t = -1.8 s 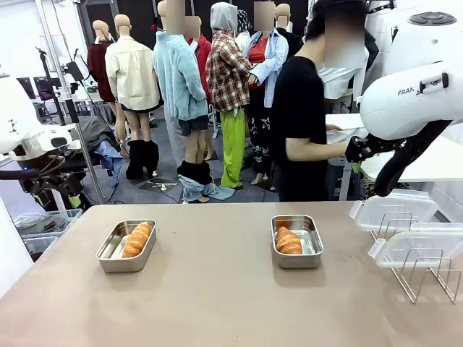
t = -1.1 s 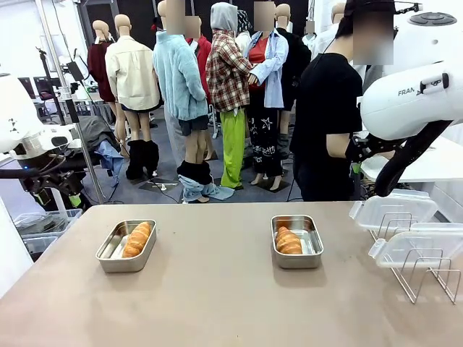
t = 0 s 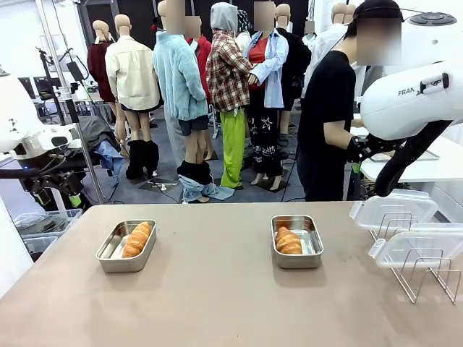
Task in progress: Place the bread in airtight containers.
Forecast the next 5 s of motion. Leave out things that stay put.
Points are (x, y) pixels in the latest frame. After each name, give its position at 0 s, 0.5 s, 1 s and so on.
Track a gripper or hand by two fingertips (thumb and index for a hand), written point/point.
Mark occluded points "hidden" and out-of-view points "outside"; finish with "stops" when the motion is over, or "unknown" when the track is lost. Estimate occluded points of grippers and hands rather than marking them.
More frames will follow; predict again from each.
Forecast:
hand on the left: (390, 153)/(397, 156) (326, 173)/(327, 179) (271, 185)/(268, 190) (237, 190)/(233, 194) (228, 199)/(224, 203) (223, 207)/(218, 213) (211, 209)/(206, 215) outside outside outside outside
hand on the right: (378, 133)/(384, 136) (364, 136)/(370, 138) (333, 148)/(339, 151) (312, 182)/(315, 187) (302, 202)/(306, 208) (304, 206)/(307, 213) (295, 206)/(299, 213) (290, 207)/(295, 214) outside outside outside
robot's right gripper: (393, 166)/(356, 170) (393, 166)/(356, 170) (393, 166)/(356, 170) (393, 166)/(356, 170) (393, 166)/(356, 170) (393, 166)/(356, 170) (393, 166)/(356, 170) (393, 166)/(356, 170) (395, 164)/(360, 172) (412, 190)/(402, 207) (418, 195)/(416, 215)

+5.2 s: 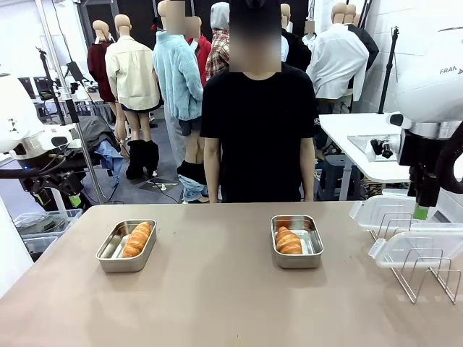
clear plastic snap lid: (422, 247) (422, 247) (422, 247) (422, 247) (422, 247) (420, 247) (419, 246) (419, 246) (416, 220) (391, 176) (352, 131)
robot's right gripper: (414, 198)/(418, 218) (404, 214)/(420, 235) (401, 226)/(418, 248) (402, 233)/(420, 255) (405, 239)/(415, 253) (407, 243)/(409, 246) (406, 242)/(407, 244) (406, 242)/(408, 244) (405, 222)/(406, 224) (383, 145)/(383, 146) (340, 118)/(339, 118)

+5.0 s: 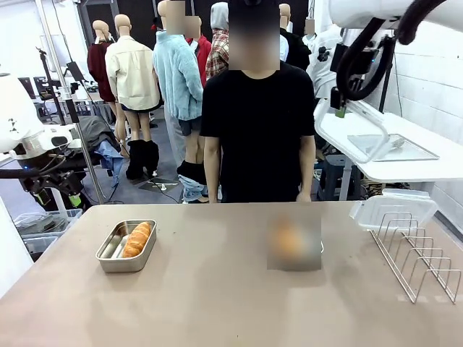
clear plastic snap lid: (352, 131) (343, 129) (344, 129) (344, 128) (333, 135) (317, 141) (300, 145) (284, 150) (278, 153) (277, 157) (275, 161)
hand on the right: (297, 203)/(302, 209) (319, 159)/(323, 169) (329, 135)/(344, 145) (328, 134)/(344, 145) (322, 137)/(338, 149) (311, 142)/(327, 152) (299, 148)/(312, 154) (285, 152)/(296, 158) (281, 154)/(291, 160) (282, 160)/(294, 167) (284, 165)/(297, 174)
robot's right gripper: (340, 118)/(339, 118) (332, 116)/(331, 116) (333, 115)/(332, 116) (333, 115)/(332, 116) (337, 111)/(331, 115) (360, 105)/(355, 117) (392, 132)/(412, 149) (399, 157)/(418, 177) (397, 153)/(417, 172) stops

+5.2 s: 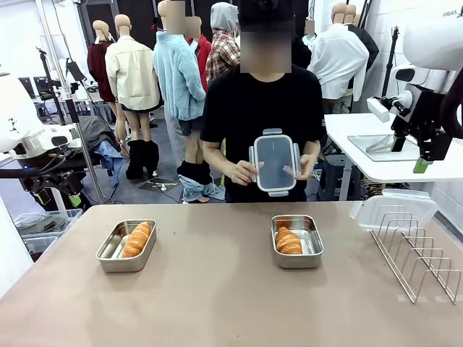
clear plastic snap lid: (275, 163) (283, 190) (292, 217) (297, 233) stops
hand on the left: (262, 164)/(258, 173) (268, 189)/(260, 198) (275, 215)/(263, 223) (281, 231)/(269, 240) (287, 234)/(283, 245) (293, 237)/(296, 251) (311, 246)/(304, 260) (313, 246)/(306, 264) (244, 208)/(240, 215) outside outside
hand on the right: (284, 168)/(298, 177) (295, 189)/(308, 197) (305, 209)/(319, 217) (307, 220)/(319, 227) (298, 217)/(306, 223) (289, 213)/(292, 220) (289, 211)/(287, 216) (292, 209)/(289, 214) (296, 197)/(299, 202) outside outside

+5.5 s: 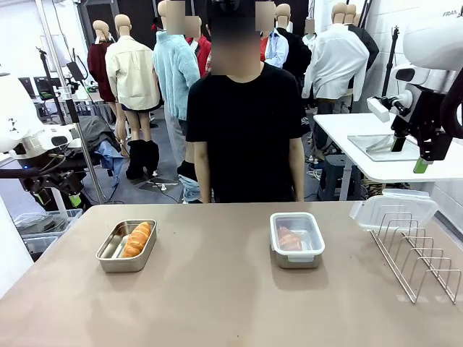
clear plastic snap lid: (396, 212) (396, 212) (396, 212) (396, 212) (396, 212) (396, 211) (396, 210) (396, 210) (396, 210) (405, 179) (377, 128)
robot's right gripper: (397, 153)/(417, 172) (393, 156)/(412, 175) (384, 181)/(400, 199) (381, 192)/(395, 209) (377, 197)/(390, 214) (380, 203)/(387, 212) (383, 207)/(384, 208) (383, 207)/(385, 208) (383, 207)/(384, 208) (395, 180)/(396, 181) (372, 117)/(373, 119)

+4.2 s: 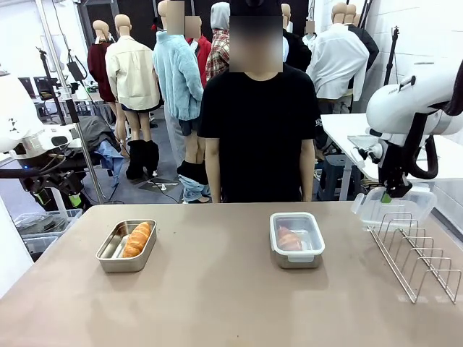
clear plastic snap lid: (397, 207) (400, 159) (361, 118) (330, 121) (327, 120) (326, 122) (320, 127) (289, 148) (281, 150) (276, 153) (273, 158)
hand on the right: outside outside (299, 194)/(302, 204) (298, 145)/(295, 167) (320, 126)/(327, 131) (319, 127)/(326, 133) (313, 131)/(320, 137) (287, 148)/(291, 155) (280, 149)/(282, 157) (276, 153)/(277, 160) (275, 157)/(275, 163)
robot's right gripper: (384, 204)/(385, 205) (396, 154)/(398, 155) (352, 109)/(353, 110) (320, 116)/(321, 117) (319, 115)/(319, 116) (318, 115)/(319, 116) (323, 111)/(326, 116) (359, 111)/(372, 124) (389, 153)/(410, 167) stops

